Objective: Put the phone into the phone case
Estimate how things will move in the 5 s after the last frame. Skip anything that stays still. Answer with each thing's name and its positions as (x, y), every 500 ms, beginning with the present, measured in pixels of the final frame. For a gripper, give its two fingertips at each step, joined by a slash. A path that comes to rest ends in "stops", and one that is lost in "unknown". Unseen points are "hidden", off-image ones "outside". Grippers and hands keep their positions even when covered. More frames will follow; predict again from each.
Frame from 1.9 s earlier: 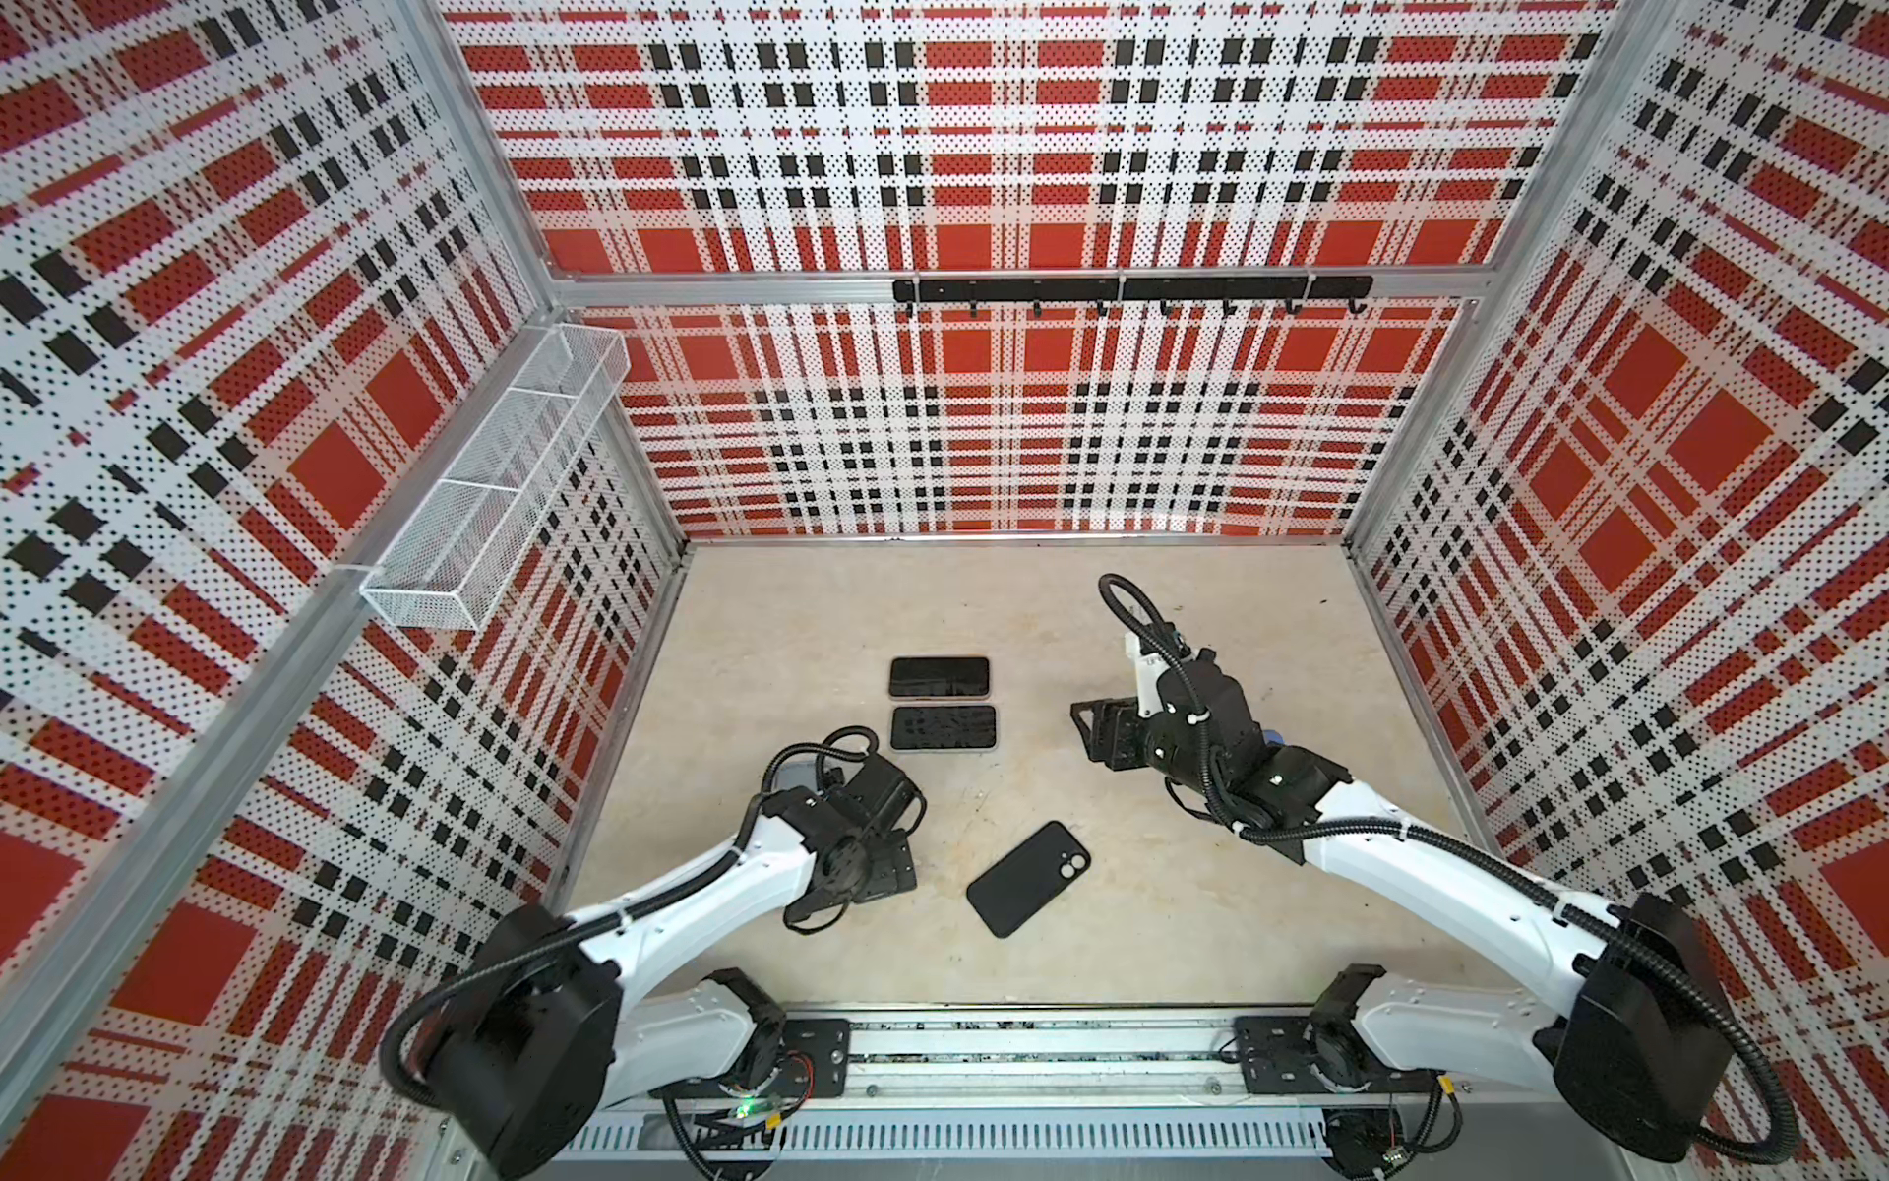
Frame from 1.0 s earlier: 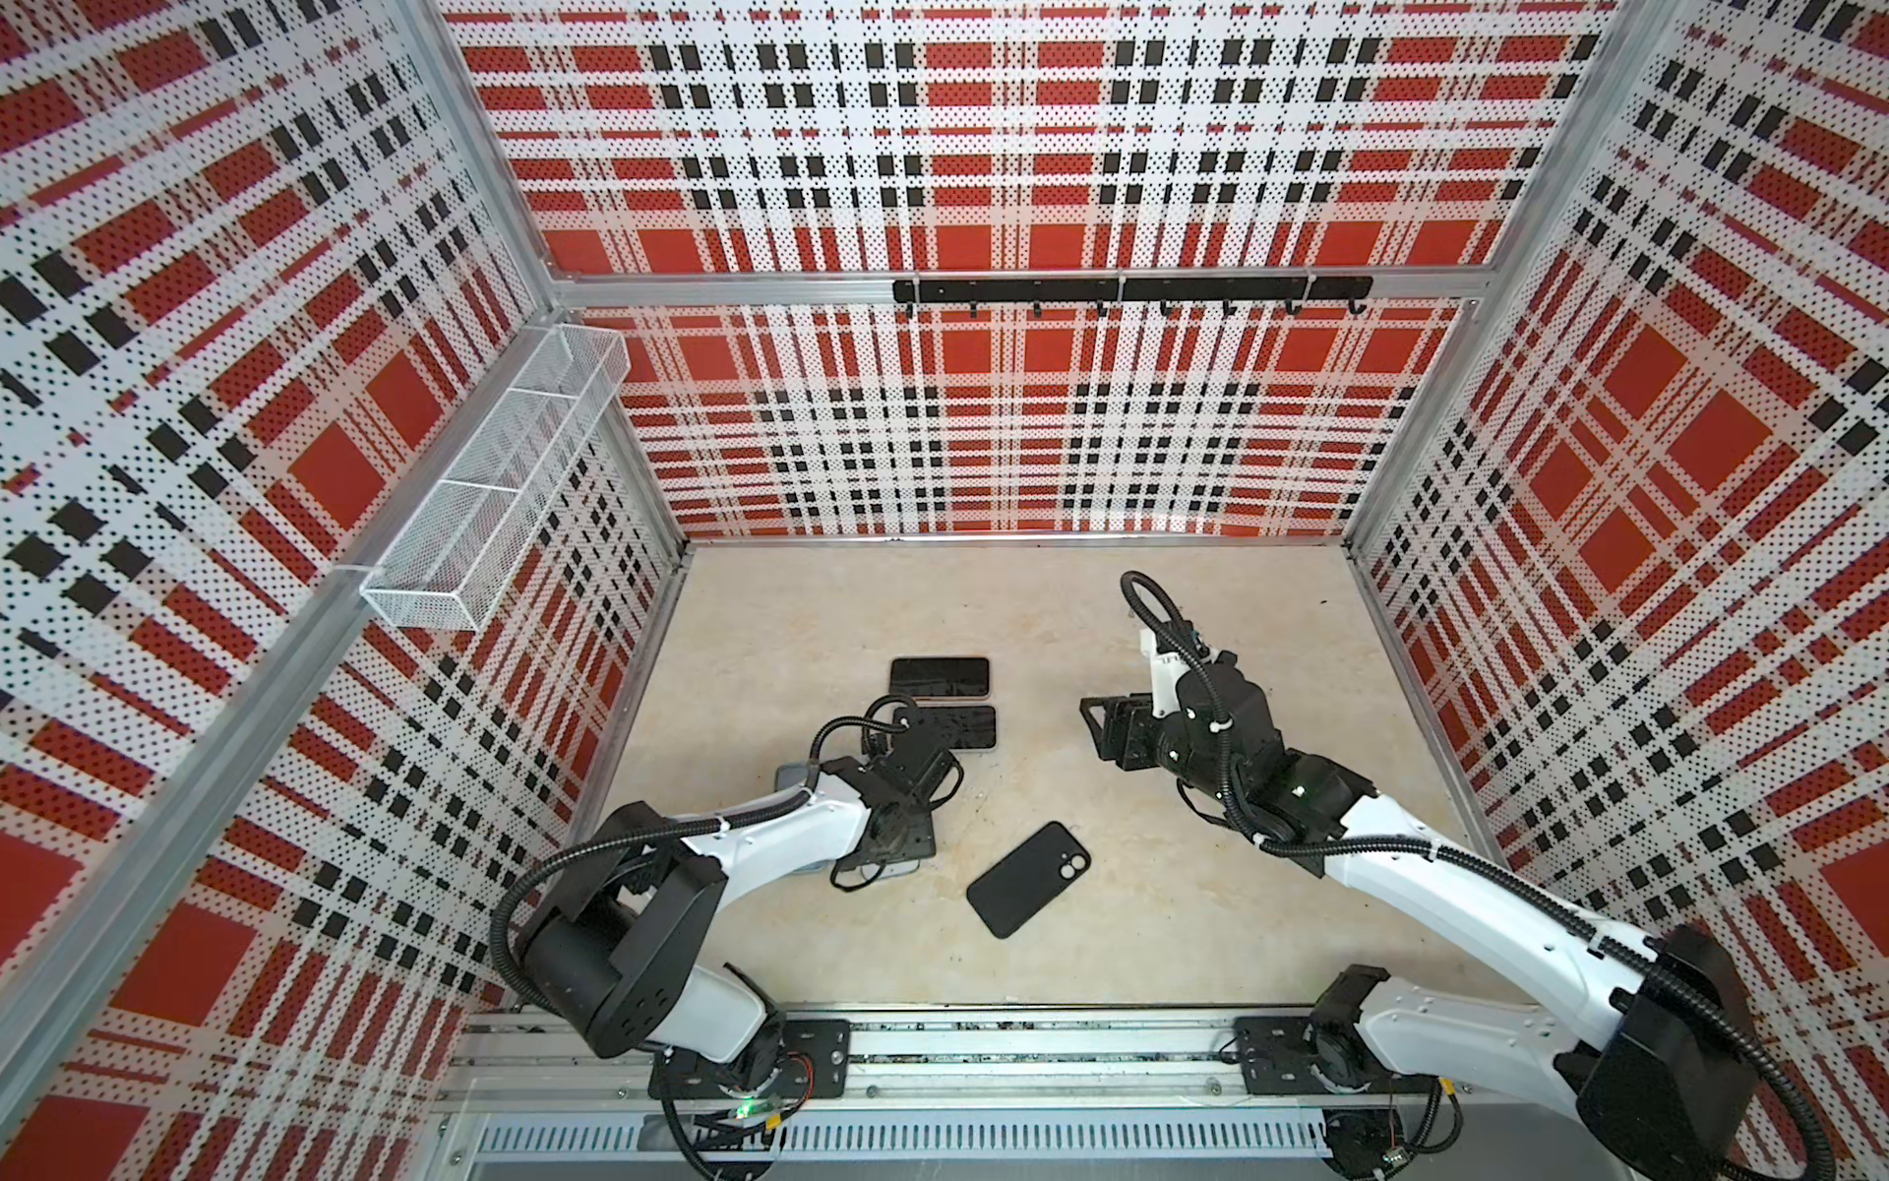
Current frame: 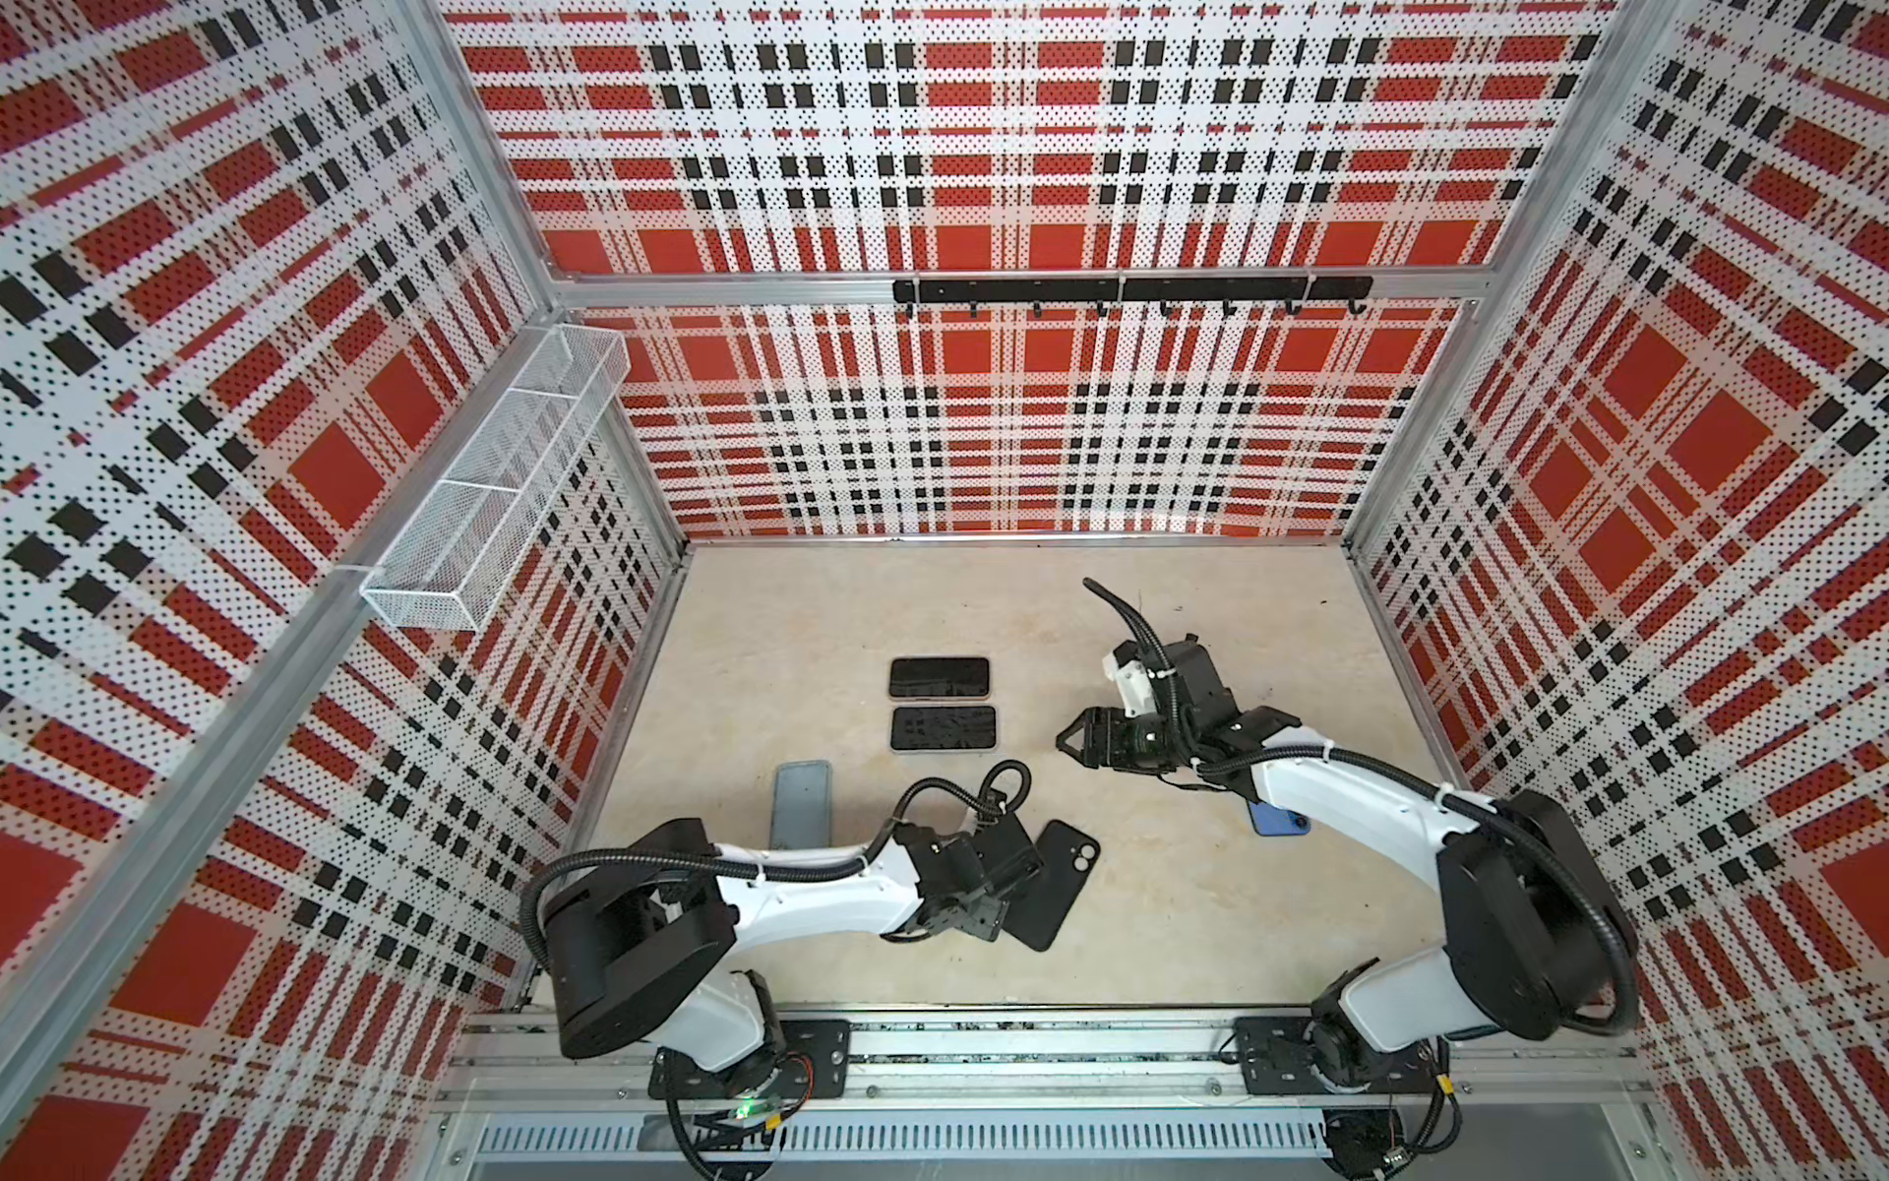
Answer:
white phone: hidden (1003, 839) (1006, 818) (1009, 815) (1011, 804) (1026, 768) (1071, 695) (1084, 676) (1085, 676) (1079, 679) (1045, 703)
robot's left gripper: (942, 880)/(991, 902) (954, 856)/(999, 885) (960, 832)/(1006, 859) (966, 831)/(1011, 856) (971, 825)/(1017, 849) (957, 769)/(1024, 803) (995, 741)/(1029, 749) (1038, 731)/(1058, 734) (1048, 690)/(1052, 689) (1053, 695)/(1053, 695) (1018, 727)/(1021, 734)
robot's right gripper: (1060, 743)/(1096, 748) (1035, 765)/(1065, 776) (1022, 775)/(1045, 791) (1022, 776)/(1030, 786) (1019, 773)/(1021, 775) (1048, 715)/(1050, 716) (1117, 670)/(1118, 671) (1132, 654)/(1133, 654) (1134, 651)/(1134, 651) (1129, 636)/(1130, 640) (1206, 612)/(1226, 624)

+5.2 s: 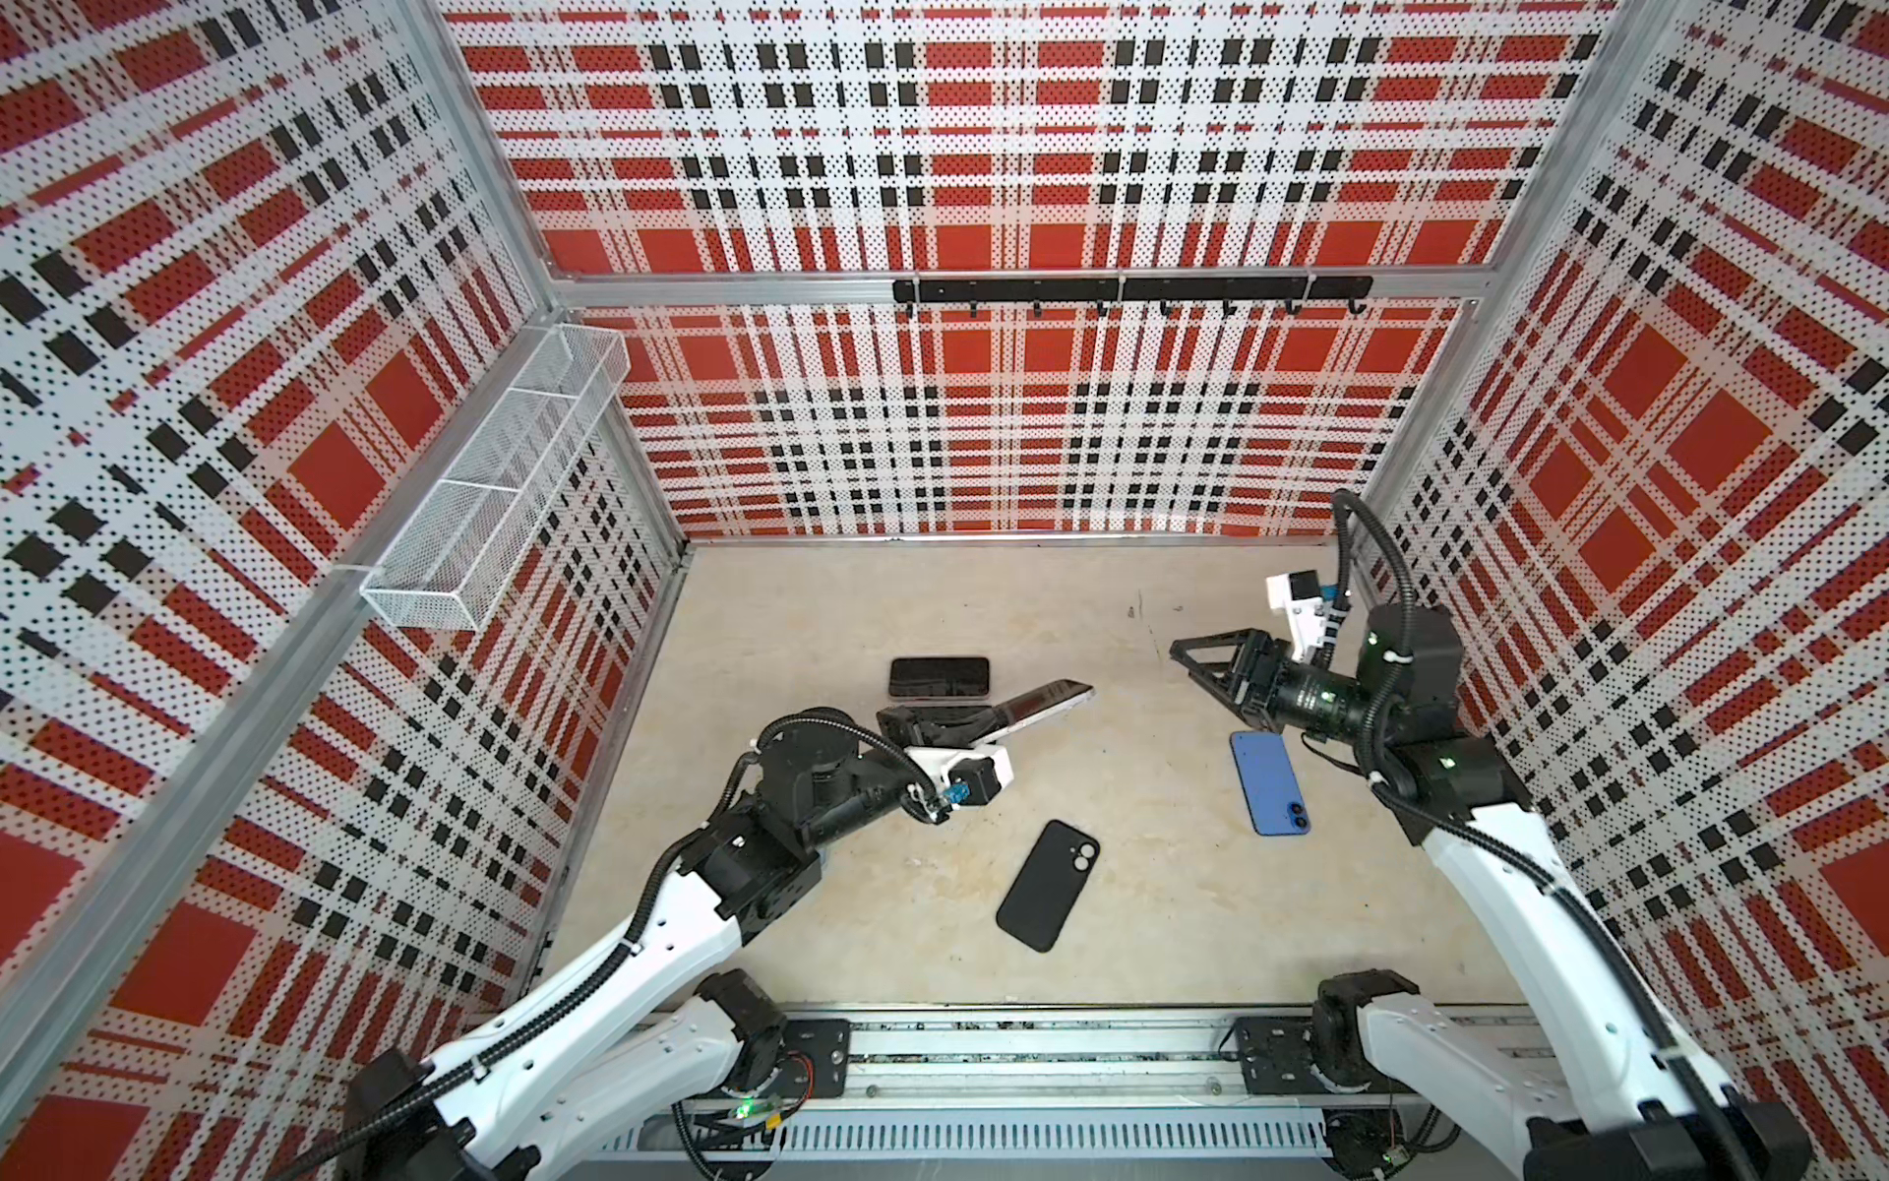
white phone: (1024, 712) (1030, 729) (1034, 731) (1043, 716) (1090, 661) (1126, 688) (1162, 715) (1175, 720) (1184, 724) (1175, 735) (1139, 757)
black phone case: (1048, 886) (1048, 886) (1048, 886) (1048, 886) (1048, 886) (1048, 886) (1048, 886) (1048, 886) (1046, 853) (1042, 827) (1034, 828)
robot's left gripper: (996, 724)/(998, 730) (1001, 740)/(1001, 746) (1017, 751)/(1017, 756) (1017, 728)/(1015, 752) (943, 680)/(985, 762) (937, 775)/(998, 780) (946, 969)/(1001, 932) (1005, 961)/(1040, 925) (1020, 930)/(1024, 924) (990, 810)/(990, 810) (957, 840)/(957, 840)
robot's right gripper: (1173, 652)/(1189, 672) (1117, 698)/(1121, 730) (1061, 720)/(1063, 736) (1061, 711)/(1061, 716) (1119, 643)/(1119, 647) (1166, 680)/(1170, 682) (1185, 705)/(1189, 707) (1195, 708)/(1199, 709) (1203, 707)/(1207, 708) (1209, 720)/(1213, 721) (1168, 758)/(1172, 760)

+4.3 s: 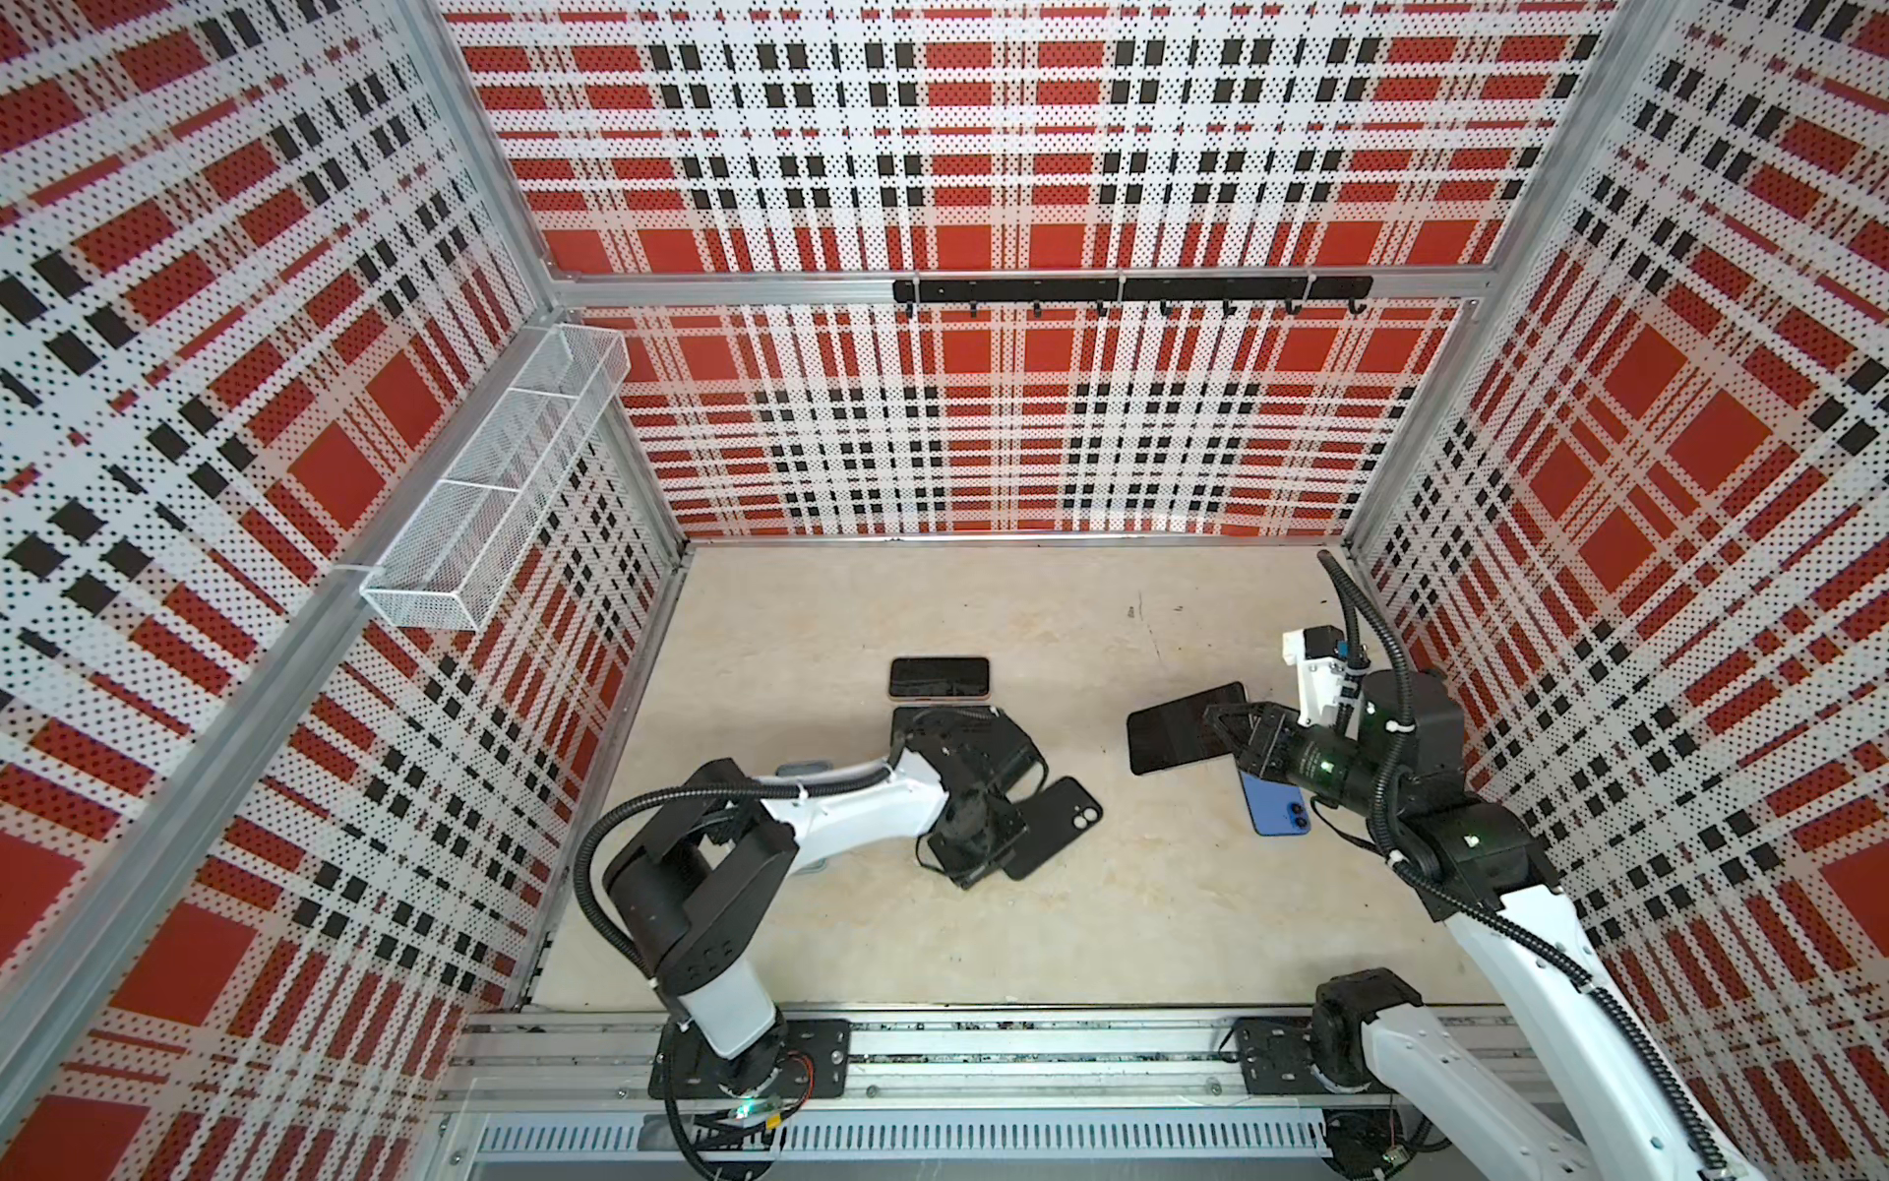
white phone: (1190, 726) (1153, 748) (1117, 770) (1080, 791) (1058, 796) (1035, 801) (1012, 806) (1019, 814) stops
robot's left gripper: (1000, 864)/(1000, 864) (966, 838)/(966, 838) (957, 846)/(958, 846) (940, 794)/(983, 780) (934, 841)/(976, 813) (946, 838)/(984, 808) (961, 828)/(1005, 793) (962, 827)/(1006, 791) (957, 823)/(1002, 788) (948, 811)/(995, 776) (948, 829)/(995, 794)
robot's right gripper: (1208, 713)/(1212, 714) (1193, 739)/(1196, 741) (1127, 763)/(1131, 765) (1092, 775)/(1096, 777) (1044, 789)/(1049, 791) (1035, 788)/(1040, 789) (1028, 790)/(1032, 791) (1036, 807)/(1050, 810) (1037, 813)/(1079, 815) (1062, 793)/(1121, 789) (1071, 829)/(1109, 827)

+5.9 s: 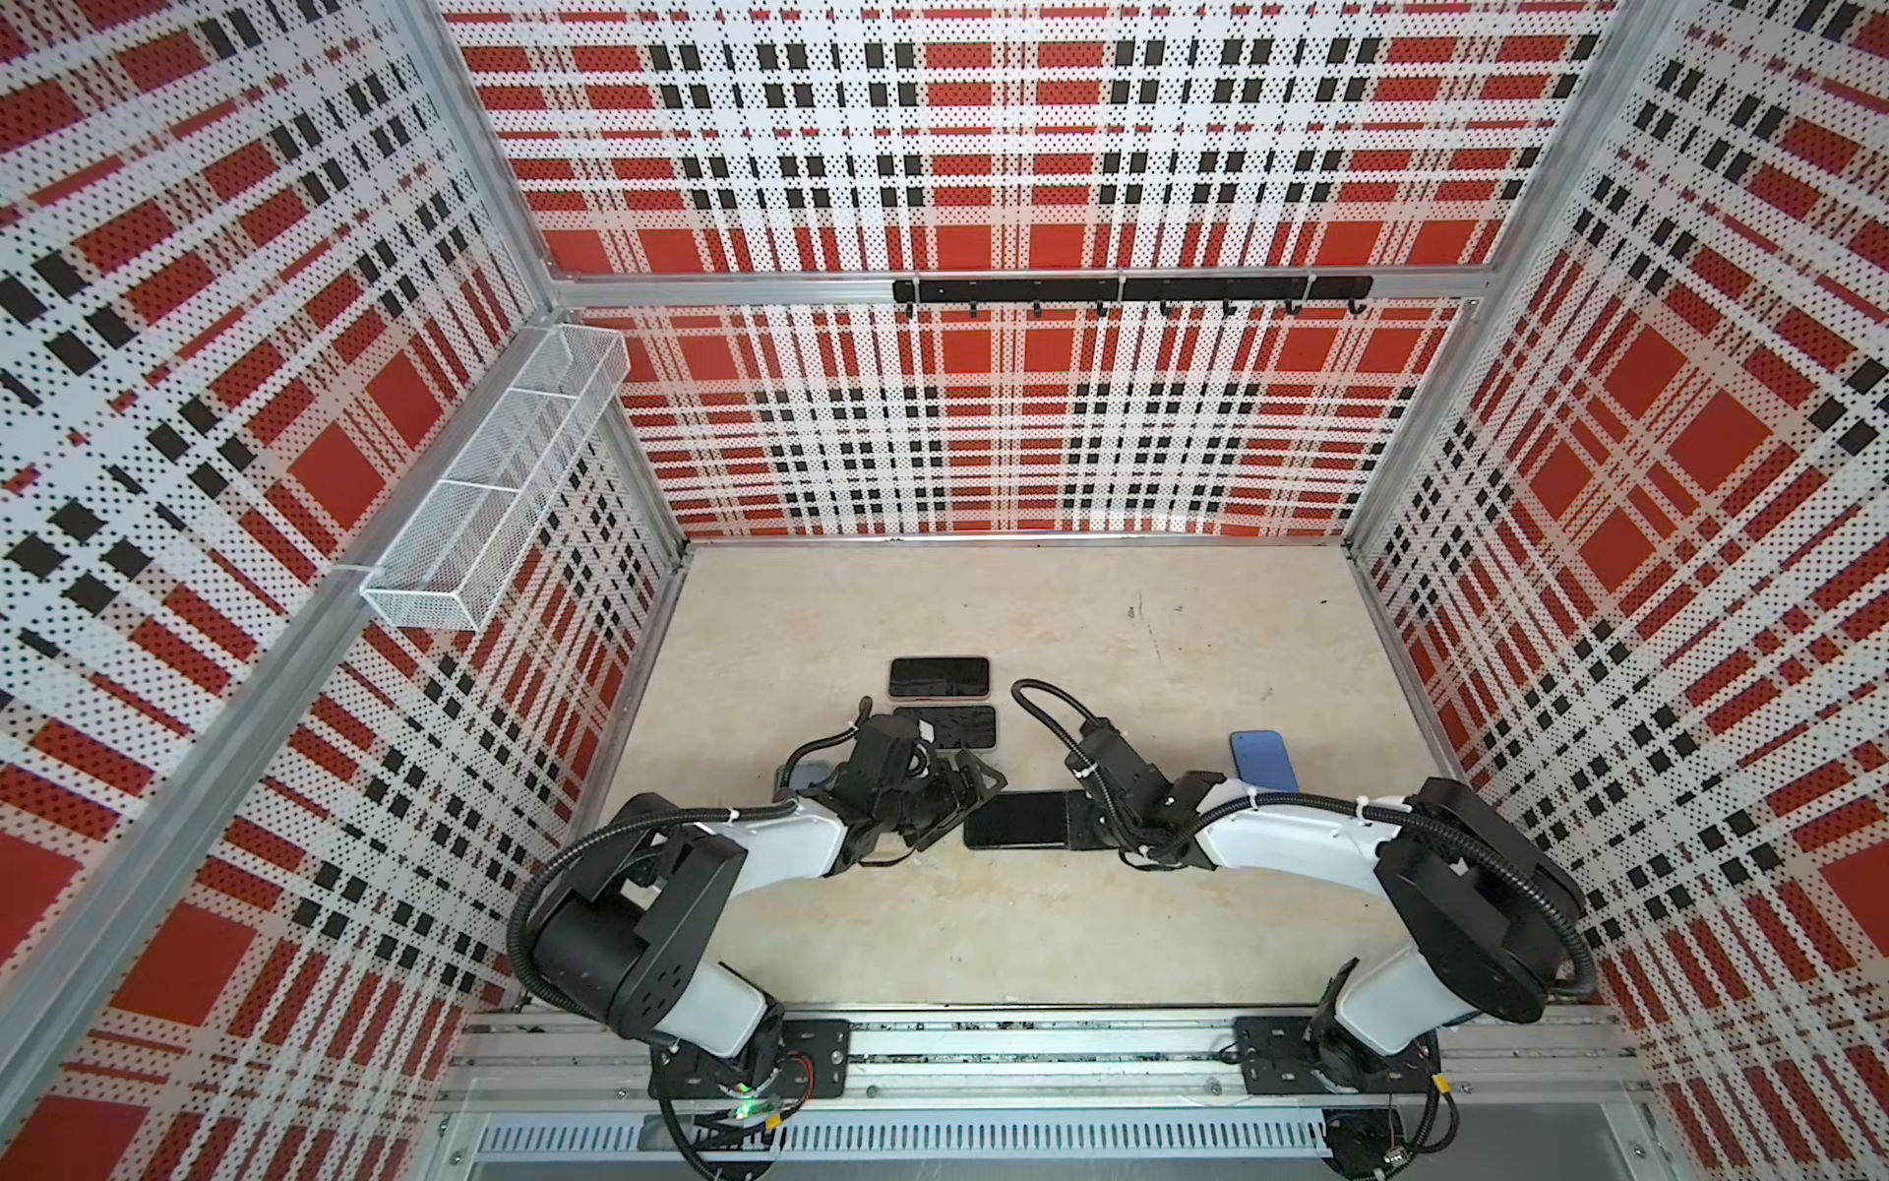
white phone: (1021, 821) (1021, 818) (1015, 809) (1015, 814) (1014, 813) (1012, 803) (1012, 791) (1016, 777) (1032, 729) (1025, 713) (1024, 709)
black phone case: (1021, 821) (1021, 818) (1015, 812) (1015, 814) (1014, 813) (1012, 803) (1012, 791) (1016, 777) (1032, 729) (1025, 713) (1024, 709)
robot's left gripper: (965, 816)/(1005, 784) (956, 818)/(996, 785) (960, 816)/(1000, 783) (961, 814)/(1000, 781) (959, 813)/(998, 780) (957, 810)/(997, 777) (957, 810)/(994, 780) (939, 793)/(978, 757) (956, 735)/(981, 718) (999, 725)/(1003, 718) (1000, 715)/(1001, 714)
robot's right gripper: (1061, 821)/(1080, 820) (1057, 824)/(1098, 829) (1028, 813)/(1053, 824) (1043, 820)/(1057, 830) (1057, 823)/(1061, 826) (1054, 813)/(1061, 817) (1040, 775)/(1048, 778) (1054, 770)/(1058, 771) (1071, 723)/(1073, 725) (1072, 705)/(1072, 707) (1072, 695)/(1073, 697)

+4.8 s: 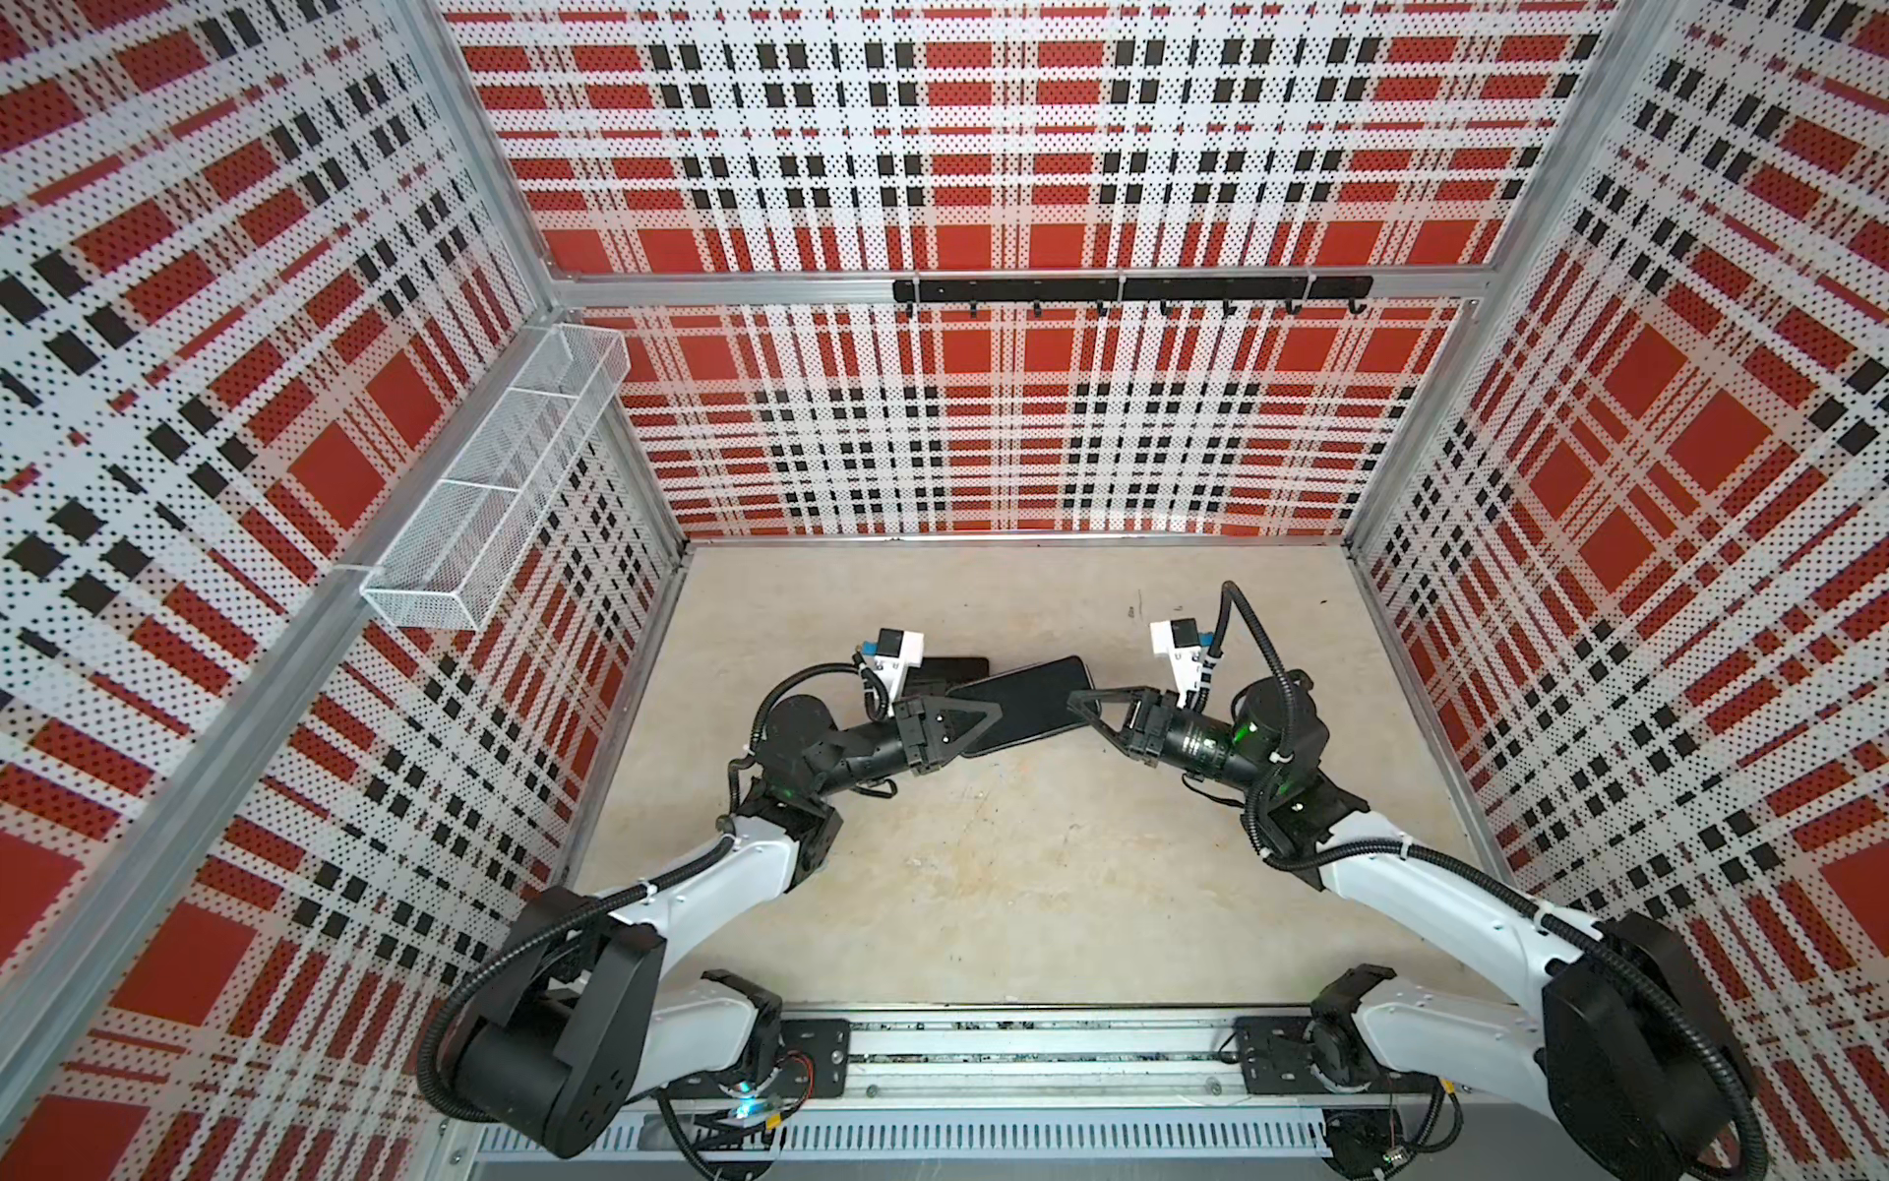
white phone: (1021, 706) (1030, 715) (1036, 720) (1029, 723) (1023, 717) (1021, 712) (1020, 714) (1006, 708) (1000, 732) (983, 769) (952, 778)
black phone case: (1021, 706) (1030, 715) (1036, 720) (1029, 723) (1023, 717) (1021, 712) (1020, 714) (1006, 708) (1000, 732) (983, 769) (952, 778)
robot's left gripper: (1000, 717)/(1000, 715) (1006, 722)/(1007, 721) (1010, 727)/(1011, 727) (1006, 731)/(1006, 729) (996, 718)/(997, 717) (998, 718)/(999, 717) (996, 718)/(996, 717) (982, 713)/(982, 712) (916, 690)/(928, 669) (798, 710)/(853, 677) (794, 744)/(852, 710)
robot's right gripper: (1070, 699)/(1071, 701) (1078, 655)/(1080, 660) (1071, 647)/(1072, 651) (1066, 663)/(1070, 667) (1058, 681)/(1064, 685) (1057, 672)/(1059, 674) (1053, 679)/(1054, 680) (1043, 710)/(1044, 711) (1043, 727)/(1045, 729) (999, 780)/(1004, 782) (953, 775)/(958, 778)

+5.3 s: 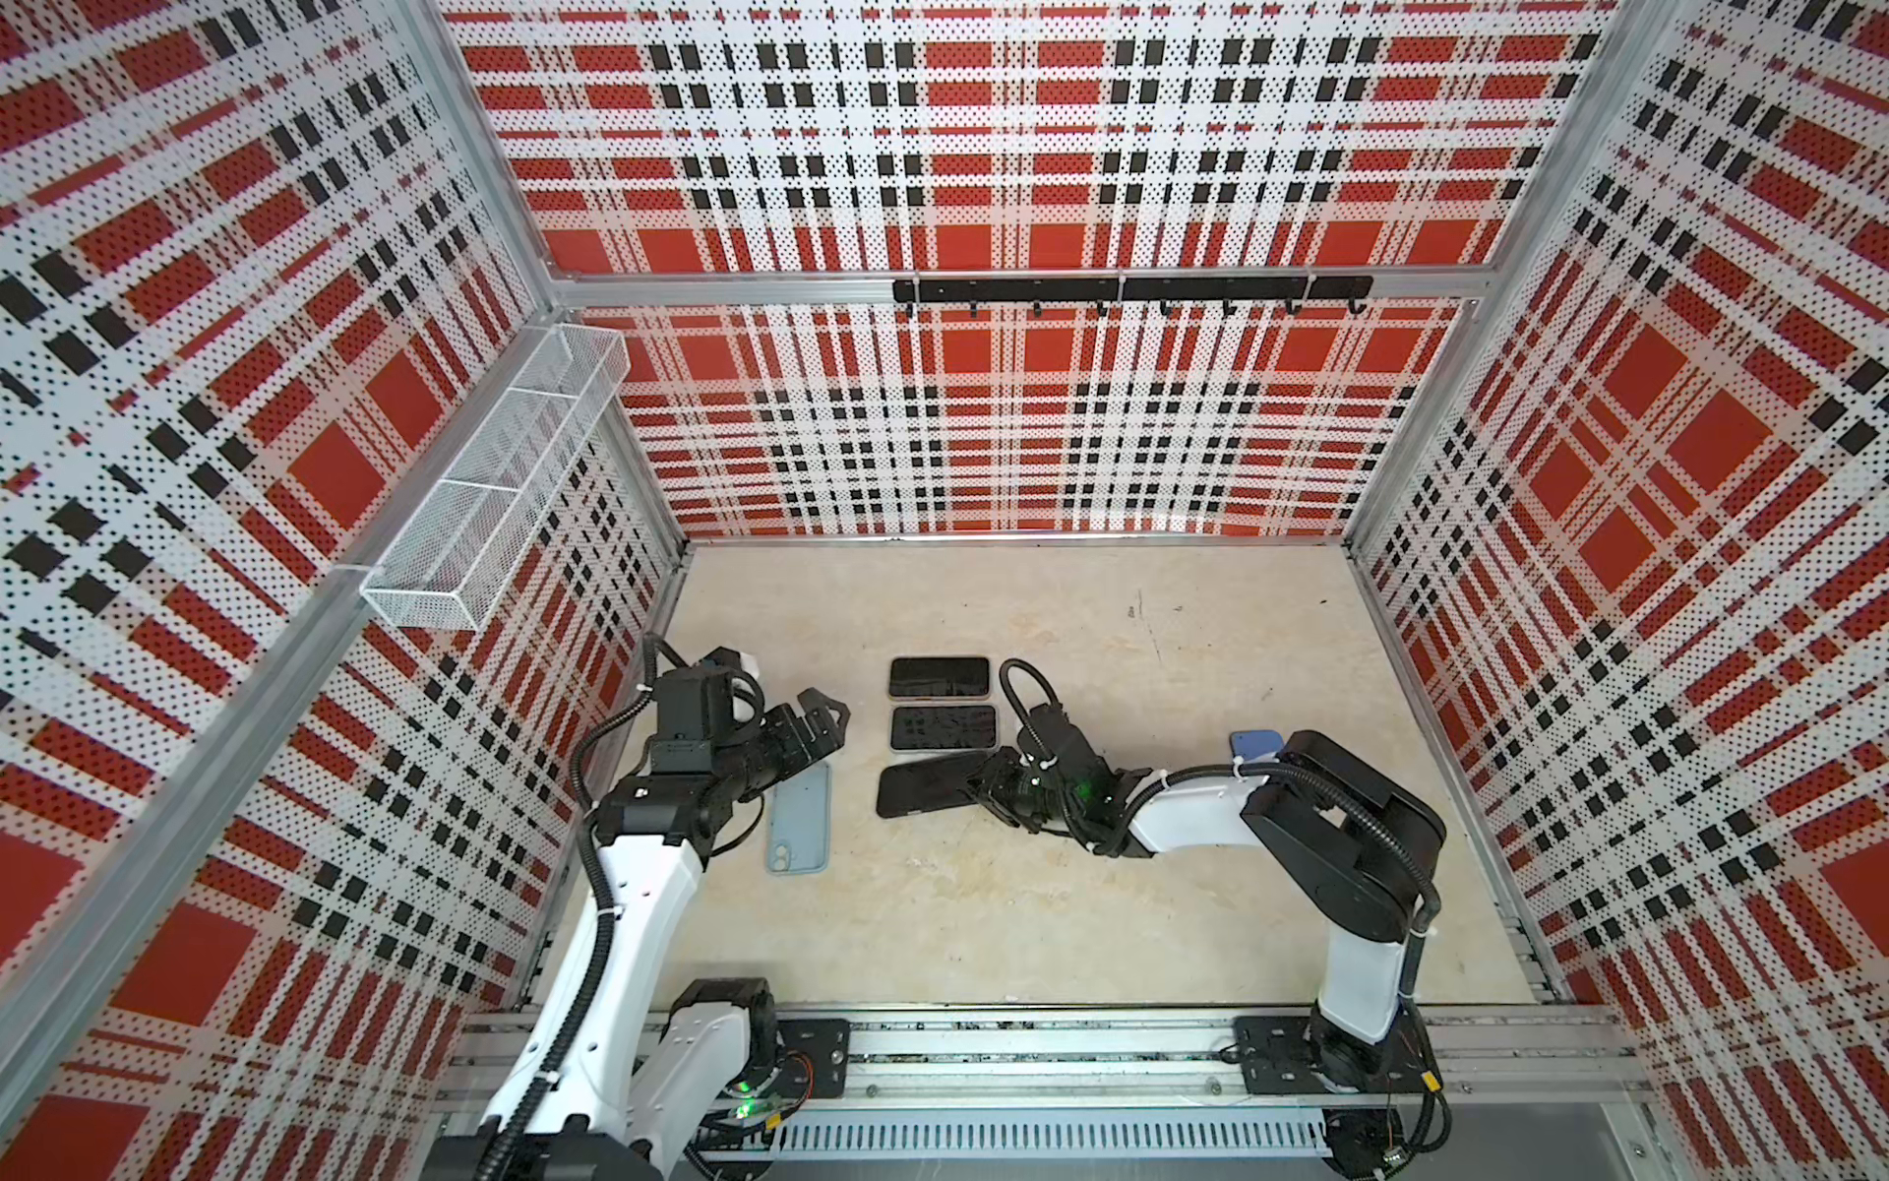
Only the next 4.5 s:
blue phone: (1269, 782) (1269, 782) (1269, 782) (1269, 782) (1269, 782) (1267, 782) (1248, 785) (1195, 801) (1124, 816) (1104, 809)
robot's left gripper: (788, 747)/(846, 713) (782, 751)/(840, 715) (776, 792)/(839, 753) (926, 773)/(997, 775) (954, 778)/(1023, 783) (954, 778)/(1023, 781) (950, 786)/(1017, 786) (934, 789)/(998, 785) (940, 807)/(998, 807) (985, 834)/(1039, 844)
robot's right gripper: (961, 780)/(972, 789) (969, 784)/(991, 802) (1036, 743)/(1082, 760) (1225, 755)/(1300, 782) (1238, 769)/(1310, 792) (1236, 764)/(1299, 786) (1218, 772)/(1266, 783) (1174, 784)/(1221, 799) (1099, 790)/(1142, 811) (1084, 784)/(1122, 811)

